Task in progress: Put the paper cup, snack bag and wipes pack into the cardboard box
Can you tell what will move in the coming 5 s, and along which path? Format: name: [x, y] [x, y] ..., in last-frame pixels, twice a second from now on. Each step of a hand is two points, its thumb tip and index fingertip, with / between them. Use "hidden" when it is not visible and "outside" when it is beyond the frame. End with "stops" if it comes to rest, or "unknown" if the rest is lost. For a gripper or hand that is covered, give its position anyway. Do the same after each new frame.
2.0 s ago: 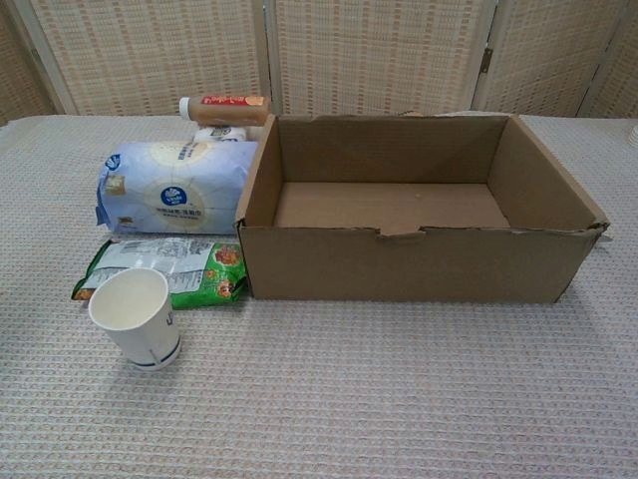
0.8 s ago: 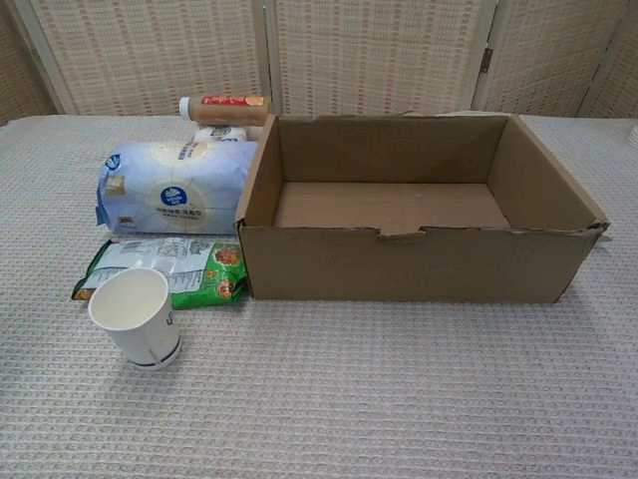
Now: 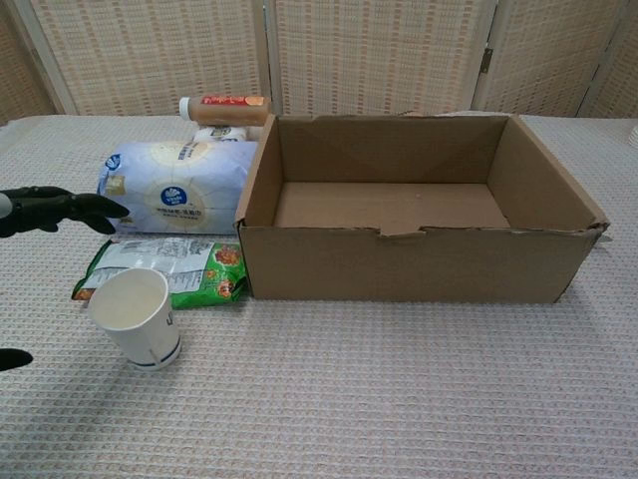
white paper cup: [137, 318] [137, 318] [137, 318] [137, 318] [137, 318] [133, 319] [108, 287] [117, 174] [207, 103] [330, 93] [376, 213]
five-fingered robot hand: [31, 358]/[128, 213] [66, 346]/[145, 226] [74, 349]/[149, 233] [78, 362]/[150, 242] [107, 363]/[175, 251] [119, 351]/[165, 285] [102, 315]/[143, 257] [112, 202]/[158, 143] [198, 127]/[249, 59] [321, 114]/[367, 40] [340, 156]/[396, 43]

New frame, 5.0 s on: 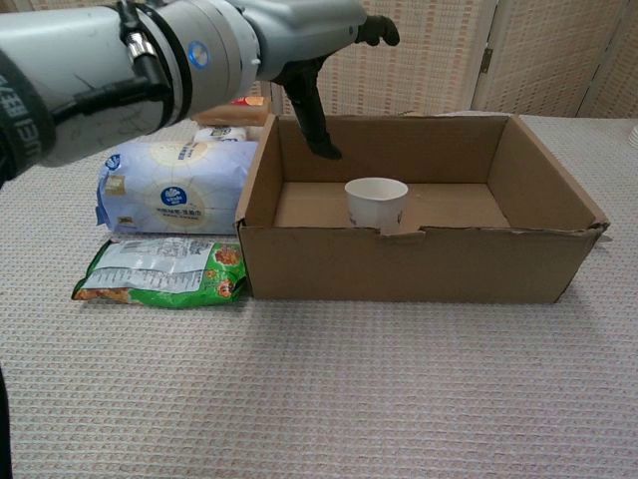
white paper cup: [376, 213] [370, 233] stops
green snack bag: [162, 271] [162, 271] [162, 271] [162, 271] [162, 271] [159, 267] [139, 255] [105, 184] [206, 85] [325, 97] [336, 178]
five-fingered robot hand: [340, 156]/[396, 43] [204, 110]/[242, 1] [103, 230]/[158, 124] [84, 290]/[140, 199] [117, 297]/[165, 214] [136, 304]/[177, 228] [134, 282]/[155, 225] [94, 211]/[113, 157] [186, 111]/[204, 52] [302, 111]/[326, 43] [290, 146]/[331, 60]

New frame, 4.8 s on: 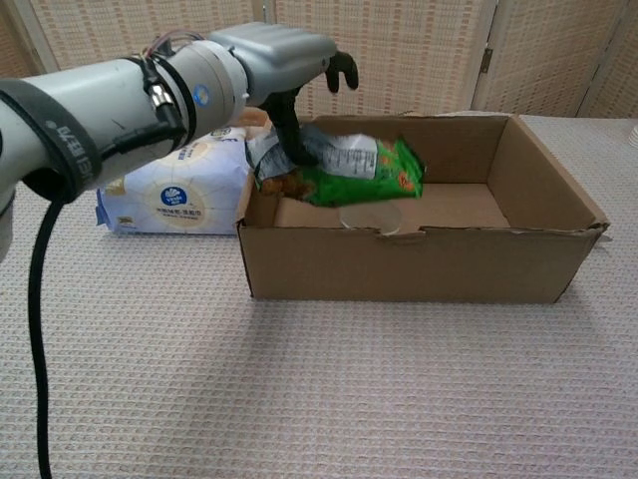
white paper cup: [370, 233] hidden hidden hidden hidden hidden hidden hidden hidden [406, 238] [408, 238]
green snack bag: [336, 168] [336, 195] [336, 195] [336, 195] [336, 195] [336, 195] [336, 195] [340, 198] [341, 207] [338, 218] [339, 218]
light blue wipes pack: [177, 188] [177, 188] [177, 188] [177, 188] [172, 186] [152, 148] [143, 50] [298, 78] [398, 129] [409, 181] [407, 183]
five-fingered robot hand: [316, 163]/[354, 87] [250, 120]/[297, 20] [191, 160]/[234, 78] [145, 194]/[184, 127] [144, 201]/[174, 140] [120, 163]/[144, 101] [108, 63]/[131, 0] [248, 99]/[276, 17] [335, 117]/[372, 19] [311, 97]/[355, 4] [269, 75]/[311, 0]

